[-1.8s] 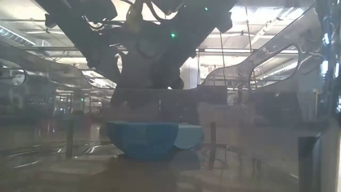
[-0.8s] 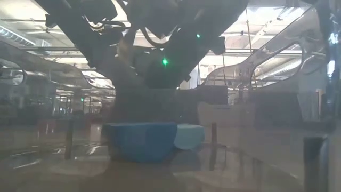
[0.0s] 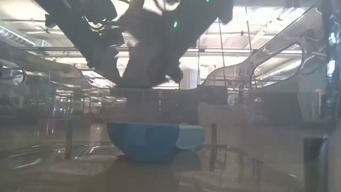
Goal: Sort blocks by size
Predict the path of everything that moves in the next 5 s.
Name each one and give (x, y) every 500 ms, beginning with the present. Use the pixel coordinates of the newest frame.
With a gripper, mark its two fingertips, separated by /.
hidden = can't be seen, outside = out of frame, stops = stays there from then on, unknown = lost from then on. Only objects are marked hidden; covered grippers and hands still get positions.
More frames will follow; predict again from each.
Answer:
blue half-round block: (143, 141) (143, 141) (142, 141) (145, 142) (149, 143) (151, 143) (148, 144) (137, 144) (131, 143) (125, 142) (130, 143)
light blue half-round block: (184, 137) (184, 137) (184, 137) (184, 137) (184, 137) (184, 137) (182, 137) (174, 136) stops
green half-round block: (128, 103) (121, 31) (131, 42) (115, 83) (99, 124) (96, 132) (93, 132) (81, 132) (81, 132) (81, 132) (77, 132)
dark blue rounded block: hidden hidden hidden hidden hidden hidden hidden (189, 131) (189, 128) (178, 94) (158, 65)
clear plastic bin: (161, 117) (161, 117) (161, 117) (161, 117) (161, 117) (161, 117) (158, 117) (148, 117) stops
robot's right gripper: (119, 92)/(126, 94) (125, 28)/(129, 40) (131, 36)/(129, 51) (126, 64)/(121, 77) (153, 30)/(150, 39) (208, 97)/(201, 93) (194, 129)/(187, 125) (185, 144)/(177, 138) (180, 142)/(174, 137) (176, 107)/(174, 106) (158, 33)/(155, 43)

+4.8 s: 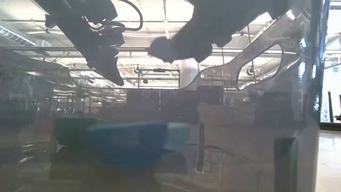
light blue half-round block: (173, 136) (174, 134) (176, 132) (190, 135) (185, 134) (185, 135) (189, 137) (188, 136) stops
green half-round block: (81, 132) (70, 131) (60, 130) (50, 133) (53, 133) (47, 133) stops
dark blue rounded block: (163, 50) (151, 87) (139, 125) (118, 141) stops
mint green block: hidden hidden hidden hidden hidden hidden hidden hidden hidden (71, 111) (82, 84)
robot's left gripper: (120, 83)/(122, 84) (120, 84)/(123, 84) (107, 93)/(109, 93) (89, 111)/(92, 112) (86, 118)/(90, 118) (81, 112)/(83, 112) (60, 111)/(62, 112) (62, 112)/(65, 114) (59, 124)/(60, 127) (73, 116)/(74, 117) (101, 79)/(99, 75)
robot's right gripper: (164, 52)/(162, 57) (125, 24)/(120, 38) (124, 30)/(121, 47) outside/(123, 24) outside/(126, 27) (132, 3)/(128, 30) (145, 21)/(139, 44) (146, 22)/(140, 46) (153, 32)/(147, 53) (143, 53)/(143, 57) (123, 40)/(122, 36)

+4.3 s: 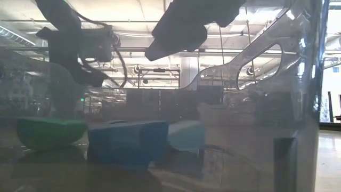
mint green block: (66, 122) (77, 95) (88, 68) (100, 53) (109, 54) (108, 49) (106, 44) (105, 43) (110, 43) (90, 94) (61, 131)
robot's left gripper: (65, 123)/(66, 124) (91, 94)/(90, 92) (104, 69)/(101, 63) (107, 64)/(102, 57) (116, 52)/(111, 44) (117, 50)/(111, 40) (107, 29)/(99, 16) (106, 50)/(91, 24) (101, 77)/(95, 64) (80, 105)/(73, 103) (88, 108)/(88, 109)
robot's right gripper: (152, 38)/(147, 55) (129, 44)/(129, 43) (115, 53)/(114, 41) (107, 49)/(106, 39) (108, 53)/(105, 43) (106, 49)/(105, 44) (103, 38)/(102, 35) (102, 33)/(99, 32) (109, 30)/(100, 33) (109, 24)/(96, 32) (102, 19)/(94, 26)

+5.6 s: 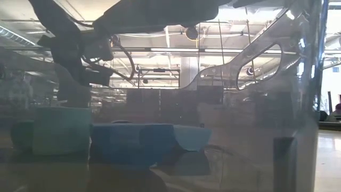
dark blue rounded block: (120, 141) (120, 141) (120, 141) (120, 141) (120, 141) (120, 141) (120, 141) (120, 141) (117, 141) (111, 141) (109, 141)
red block: hidden hidden (101, 85) (105, 70) (109, 55) (109, 51) (108, 40) (113, 28) (128, 51) (147, 96) (158, 123)
robot's left gripper: (86, 122)/(85, 126) (85, 124)/(84, 127) (103, 107)/(100, 103) (113, 73)/(103, 61) (117, 58)/(103, 43) (122, 50)/(108, 34) (116, 46)/(97, 22) (113, 84)/(98, 65) (87, 108)/(84, 103) (82, 110)/(86, 111) (74, 121)/(80, 123)
robot's right gripper: (102, 19)/(94, 27) (102, 22)/(95, 28) (114, 57)/(112, 46) (111, 57)/(111, 47) (114, 54)/(116, 43) (111, 47)/(112, 40) (105, 39)/(105, 35) (95, 23)/(93, 24) (131, 35)/(126, 44) (135, 32)/(127, 52) (135, 33)/(127, 55)

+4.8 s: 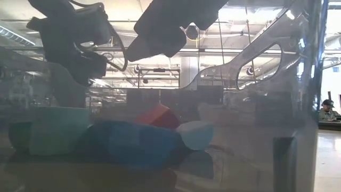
blue half-round block: (137, 145) (130, 144) (137, 145) (137, 145) (137, 145) (136, 145) (131, 145) (131, 145) (134, 146) (132, 148) (132, 149)
dark blue rounded block: (108, 141) (109, 141) (109, 141) (109, 141) (109, 141) (109, 141) (109, 141) (109, 141) (108, 141) (102, 141) (97, 141)
red block: (158, 123) (158, 123) (158, 123) (158, 123) (158, 123) (158, 123) (158, 123) (158, 123) (158, 124) (158, 129) (159, 133)
blue block: hidden hidden hidden (107, 87) (115, 67) (123, 46) (124, 43) (121, 37) (114, 35) (117, 91) (120, 136)
robot's left gripper: (74, 116)/(80, 117) (77, 128)/(83, 131) (82, 127)/(84, 128) (106, 104)/(104, 101) (122, 62)/(112, 50) (131, 46)/(120, 31) (130, 36)/(118, 19) (133, 55)/(101, 11) (116, 65)/(102, 36) (85, 89)/(80, 81) (64, 109)/(69, 108)
robot's right gripper: (135, 33)/(127, 55) (135, 33)/(126, 55) (135, 34)/(126, 54) (129, 66)/(128, 60) (128, 59)/(125, 46) (112, 43)/(111, 32) (114, 40)/(113, 35) (116, 38)/(115, 33) (105, 5)/(101, 9) (117, 25)/(112, 34) (113, 22)/(108, 36)

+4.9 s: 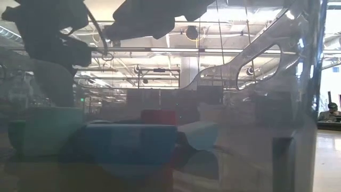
dark green block: hidden hidden hidden hidden (92, 75) (98, 50) (103, 30) (105, 28) (106, 22) (114, 28) (131, 65)
robot's left gripper: (66, 107)/(72, 106) (62, 115)/(68, 114) (56, 124)/(60, 129) (60, 127)/(60, 128) (90, 99)/(85, 92) (112, 55)/(104, 39) (118, 30)/(108, 5) (119, 24)/outside (116, 31)/outside (108, 56)/(86, 20) (81, 85)/(65, 70)
robot's right gripper: (113, 22)/(108, 35) (114, 23)/(109, 36) (114, 23)/(110, 37) (114, 23)/(109, 37) (115, 46)/(114, 43) (121, 43)/(120, 31) (109, 25)/(109, 11) (107, 18)/(107, 13) (104, 17)/(104, 13) (97, 9)/(95, 10) (128, 36)/(122, 43)

